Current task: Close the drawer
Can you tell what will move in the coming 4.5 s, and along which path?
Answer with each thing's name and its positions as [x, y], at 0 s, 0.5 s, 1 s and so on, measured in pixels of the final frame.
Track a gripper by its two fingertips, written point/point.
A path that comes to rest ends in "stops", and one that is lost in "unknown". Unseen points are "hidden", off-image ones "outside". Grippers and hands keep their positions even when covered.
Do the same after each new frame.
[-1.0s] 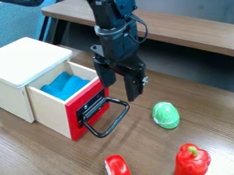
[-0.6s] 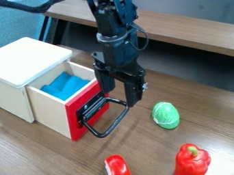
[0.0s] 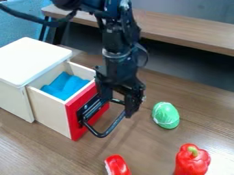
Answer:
wooden drawer with red front and black handle: [67, 98] [66, 98] [63, 96] [52, 91] [45, 87] [37, 83] stops
black robot gripper: [107, 100]/[132, 115] [106, 104]/[130, 117] [96, 101]/[118, 110] [82, 97]/[103, 104] [72, 96]/[93, 104] [61, 91]/[82, 99] [59, 90]/[80, 98] [64, 90]/[85, 99] [86, 86]/[110, 97] [103, 77]/[128, 89]

